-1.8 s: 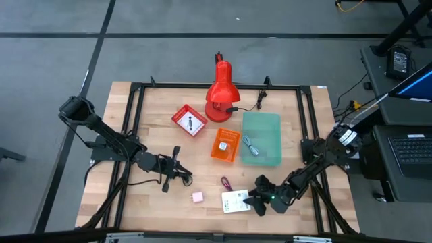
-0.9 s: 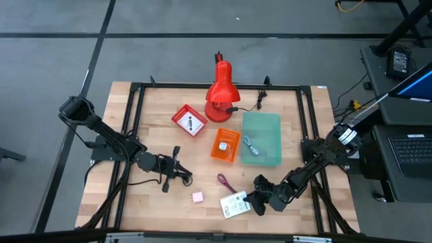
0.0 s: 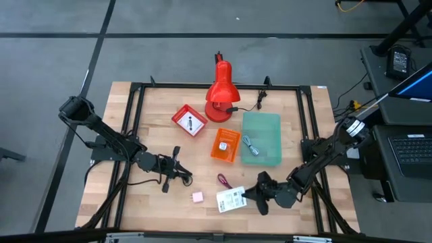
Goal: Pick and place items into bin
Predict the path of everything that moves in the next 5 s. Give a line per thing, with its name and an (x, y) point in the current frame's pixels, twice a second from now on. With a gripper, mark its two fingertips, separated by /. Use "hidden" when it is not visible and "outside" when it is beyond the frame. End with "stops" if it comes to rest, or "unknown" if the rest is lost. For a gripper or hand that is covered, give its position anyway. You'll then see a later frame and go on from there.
white labelled packet: (232, 199) (232, 188) (227, 175) (225, 169) (222, 163) (221, 160) (216, 157) (202, 146) (194, 131) (190, 120) (190, 118)
robot's left gripper: (192, 175)/(192, 175) (192, 174)/(192, 175) (194, 168)/(193, 175) (204, 160)/(204, 168) (211, 159)/(212, 167) (213, 161)/(213, 163) (208, 158)/(208, 160) (192, 146)/(192, 148) (185, 132)/(185, 134) (181, 121)/(181, 122) (183, 115)/(183, 117)
robot's right gripper: (243, 195)/(243, 195) (244, 185)/(244, 184) (239, 173)/(239, 172) (234, 159)/(235, 159) (233, 159)/(233, 158) (233, 159)/(233, 158) (233, 163)/(235, 156) (235, 162)/(235, 160) (236, 152)/(236, 152) stops

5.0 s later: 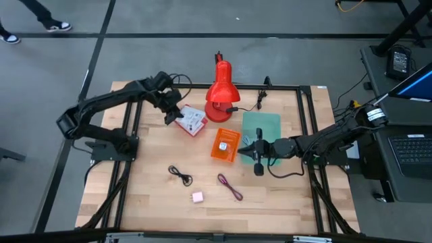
white labelled packet: (190, 118) (187, 119) (188, 122) (189, 123) (190, 125) (192, 127) stops
robot's left gripper: (183, 115)/(183, 117) (179, 118)/(179, 119) (181, 120)/(181, 121) (182, 116)/(182, 117) (183, 120)/(183, 121) (182, 122)/(183, 124) (187, 116)/(188, 118) (187, 120)/(187, 120) (183, 128)/(183, 128) (184, 152)/(184, 152) (184, 166)/(183, 169)
robot's right gripper: (238, 151)/(238, 151) (237, 150)/(237, 150) (236, 142)/(236, 141) stops

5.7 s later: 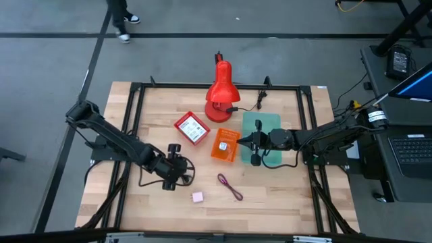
black coiled cable: (181, 175) (181, 175) (181, 175) (181, 175) (182, 174) (185, 170) (188, 164) (198, 151) (209, 146) (220, 141) (225, 140)
robot's left gripper: (184, 164)/(183, 172) (179, 167)/(177, 174) (177, 167)/(176, 174) (177, 167)/(176, 174) (176, 170)/(175, 174) (174, 172)/(174, 172) (182, 163)/(182, 163) (196, 150)/(196, 151) (207, 147)/(207, 147) (219, 141)/(219, 141) (225, 142)/(225, 142)
robot's right gripper: (237, 141)/(237, 141) (237, 141)/(237, 141) (237, 141)/(237, 141) (237, 141)/(237, 141) (237, 141)/(237, 141) (237, 141)/(237, 141) (237, 141)/(237, 141) (237, 141)/(237, 141) (235, 145)/(235, 139) (233, 148)/(233, 140) (227, 149)/(228, 140)

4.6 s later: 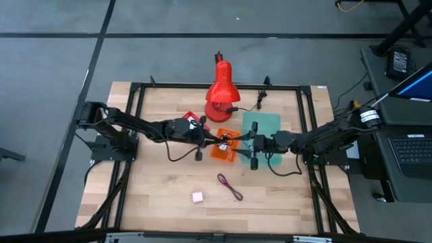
black coiled cable: (222, 140) (225, 140) (225, 142) (225, 142) (225, 143) (226, 145) (232, 141) (242, 135) (248, 134) (254, 133) (259, 133)
robot's left gripper: (221, 141)/(221, 141) (225, 142)/(225, 142) (226, 143)/(226, 144) (226, 145)/(226, 145) (226, 144)/(226, 145) (225, 145)/(225, 147) (214, 141)/(214, 145) (198, 142)/(198, 142) (194, 143)/(194, 143) stops
robot's right gripper: (232, 149)/(233, 140) (226, 149)/(227, 140) (226, 147)/(227, 138) (226, 146)/(226, 137) (225, 148)/(225, 140) (225, 145)/(225, 144) (228, 142)/(228, 142) (239, 136)/(240, 136) (253, 129)/(253, 129) (256, 132)/(257, 131) (259, 133)/(261, 132)

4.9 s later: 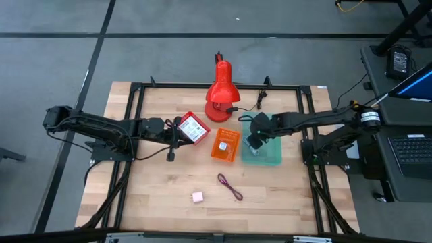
robot's left gripper: (194, 143)/(194, 143) (194, 143)/(194, 143) (194, 143)/(194, 143) (194, 143)/(194, 143) (192, 154)/(192, 154) (191, 166)/(191, 166) (190, 183)/(190, 183) (195, 195)/(195, 195) (197, 189)/(197, 194) (197, 187)/(197, 198) (197, 192)/(198, 202)
robot's right gripper: (258, 133)/(259, 132) (258, 136)/(261, 134) (257, 136)/(262, 131) (254, 138)/(254, 137) (248, 152)/(248, 152) (247, 155)/(247, 154) (246, 155)/(246, 154) (246, 155)/(246, 155) (246, 160)/(246, 160) stops

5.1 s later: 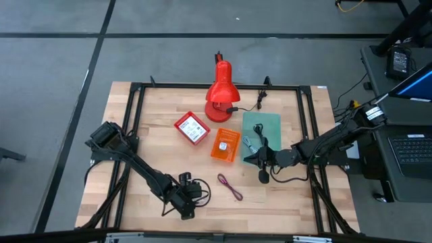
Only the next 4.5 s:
pink charger plug: hidden hidden hidden hidden (193, 192) (194, 189) (197, 191) (201, 178) (205, 162) (208, 152)
robot's left gripper: (197, 192)/(198, 202) (196, 192)/(198, 202) (196, 191)/(197, 202) (196, 193)/(195, 202) (194, 189)/(192, 198) (193, 183)/(190, 192) (198, 187)/(195, 196) (197, 178)/(194, 187) (205, 155)/(204, 165) (210, 145)/(209, 154)

